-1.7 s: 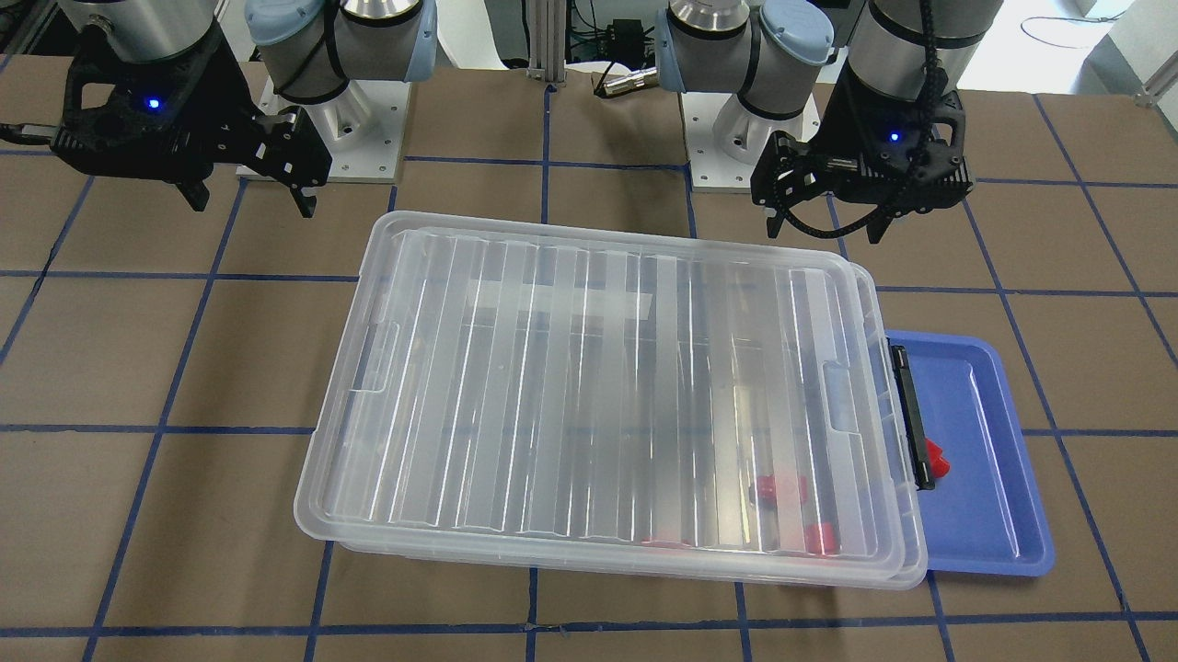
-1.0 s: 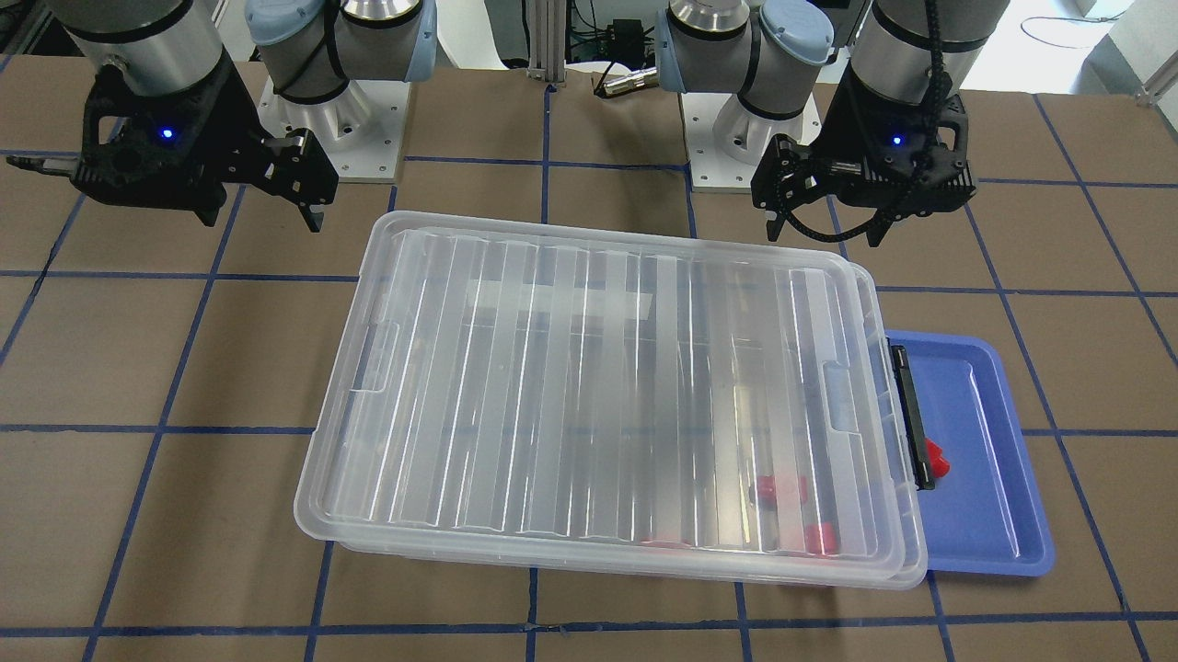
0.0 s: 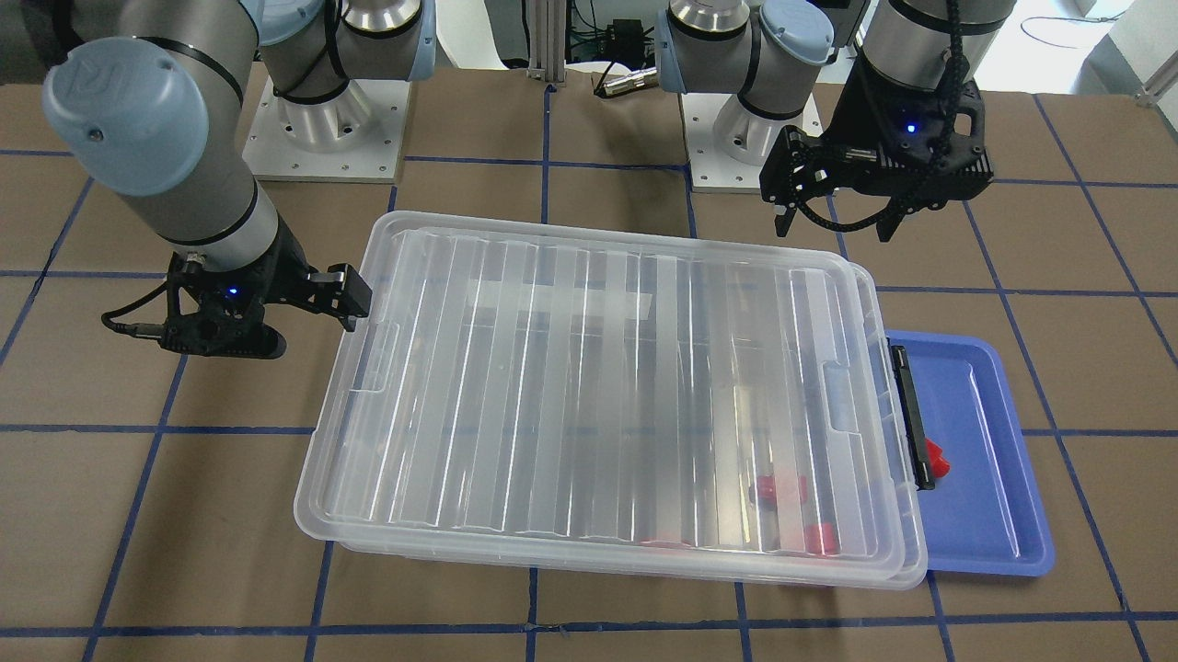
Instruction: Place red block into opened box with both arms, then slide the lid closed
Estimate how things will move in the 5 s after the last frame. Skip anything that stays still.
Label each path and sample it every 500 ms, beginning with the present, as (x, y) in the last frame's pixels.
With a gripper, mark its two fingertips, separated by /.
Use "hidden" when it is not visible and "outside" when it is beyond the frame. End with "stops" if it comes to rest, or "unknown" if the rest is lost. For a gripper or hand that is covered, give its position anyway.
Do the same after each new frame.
clear plastic lid: (613, 390) (613, 390) (601, 389) (583, 387) (562, 386) (523, 384) (485, 382) (455, 379) (434, 378) (416, 377) (416, 377)
robot's right gripper: (348, 322)/(264, 317) (359, 345)/(277, 340) (357, 350)/(277, 347) (349, 350)/(268, 352) (318, 352)/(234, 357) (279, 353)/(193, 361) (237, 352)/(149, 364) (207, 351)/(118, 365) (177, 347)/(87, 363) (171, 347)/(80, 363) (165, 346)/(72, 362)

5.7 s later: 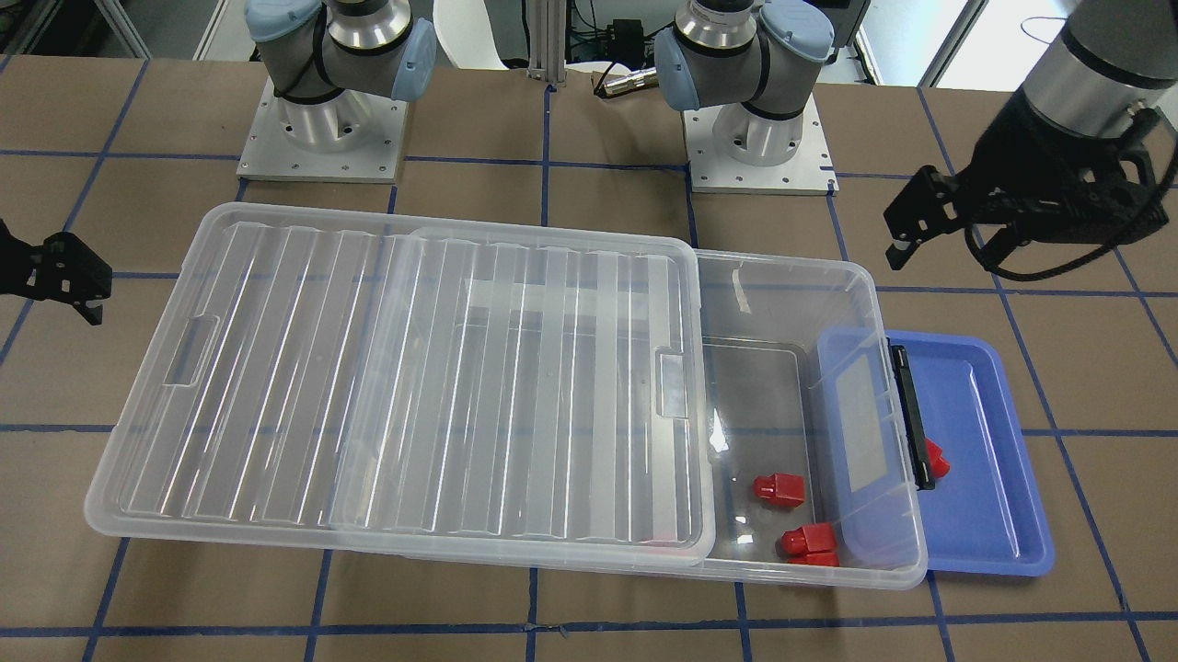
red block: (931, 460) (931, 460) (931, 460) (931, 460) (931, 460) (935, 457) (946, 446) (957, 436) (951, 391) (899, 380) (831, 388)
robot's left gripper: (977, 266)/(893, 264) (1032, 326)/(963, 328) (1048, 393)/(989, 402) (1018, 420)/(972, 444) (984, 443)/(945, 471) (948, 453)/(913, 477) (927, 461)/(911, 472) (955, 451)/(939, 461) (981, 402)/(960, 412) (864, 370)/(836, 372) (812, 385)/(785, 385)
robot's right gripper: (92, 316)/outside (84, 307)/outside (86, 310)/outside (92, 311)/outside (97, 307)/outside (110, 305)/outside stops

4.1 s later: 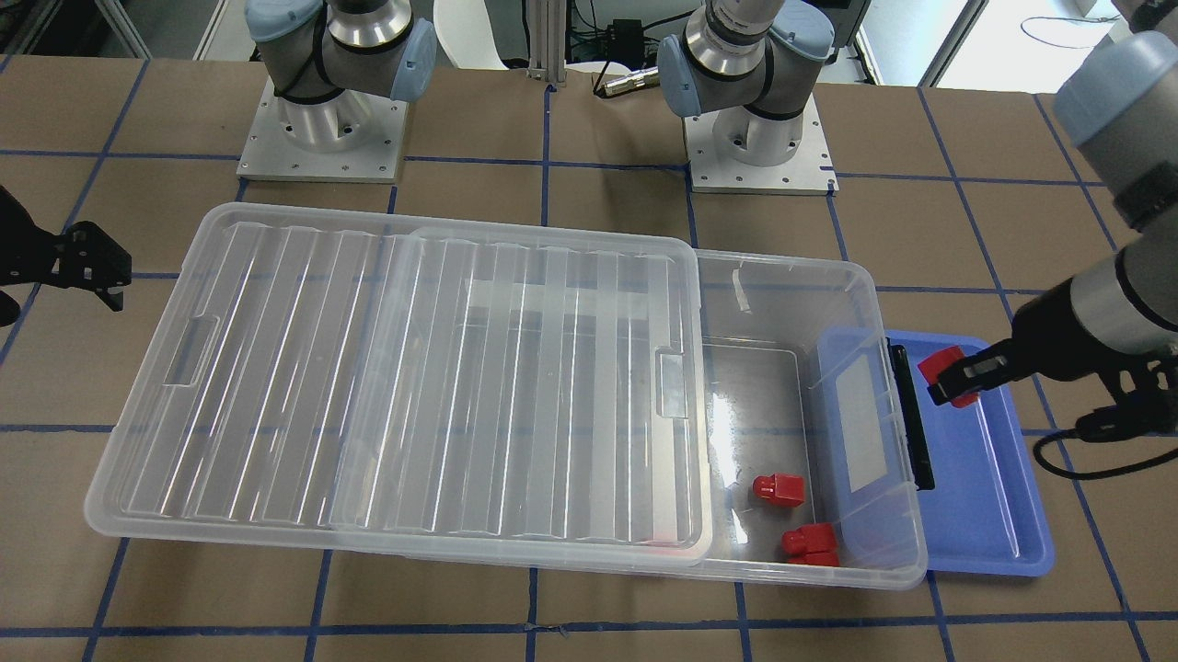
red block: (948, 375) (880, 383) (811, 390) (786, 394) (776, 396) (769, 399) (763, 403) stops
robot's left gripper: (956, 390)/(932, 397) (839, 370)/(811, 371) (805, 391)/(778, 390) (788, 403)/(763, 402) (777, 400)/(753, 399) (777, 399)/(752, 398) (801, 402)/(745, 402) (824, 363)/(750, 361) (838, 290)/(751, 287) (847, 254)/(756, 250) (848, 249)/(756, 245)
robot's right gripper: (114, 302)/(4, 314) (114, 299)/(3, 310) (113, 299)/(2, 310) (110, 298)/outside (110, 298)/outside (112, 297)/(2, 309) (116, 297)/(7, 309) (119, 301)/(11, 313) (90, 311)/outside (80, 313)/outside (119, 333)/(36, 333)

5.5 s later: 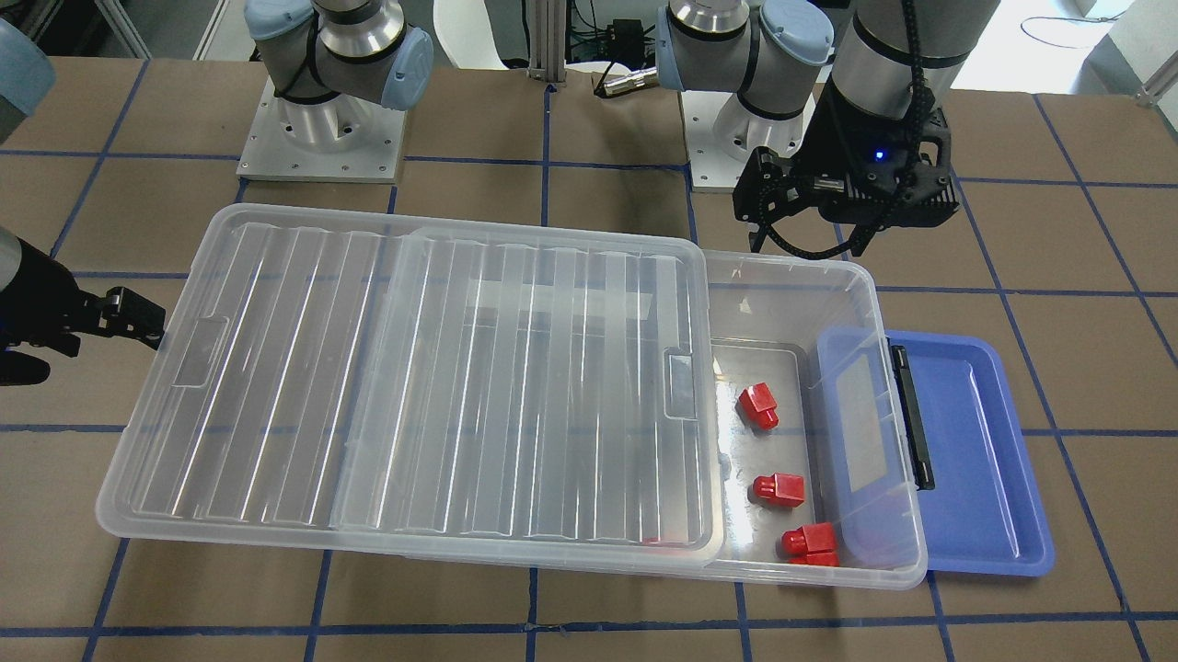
clear plastic lid: (425, 379) (478, 382) (530, 385) (570, 387) (596, 387) (615, 388) stops
robot's right gripper: (159, 341)/(77, 345) (192, 350)/(108, 358) (254, 358)/(170, 365) (303, 356)/(220, 361) (329, 354)/(247, 359) (325, 352)/(241, 357) (314, 305)/(222, 311) (305, 235)/(212, 236) (306, 219)/(213, 220) stops

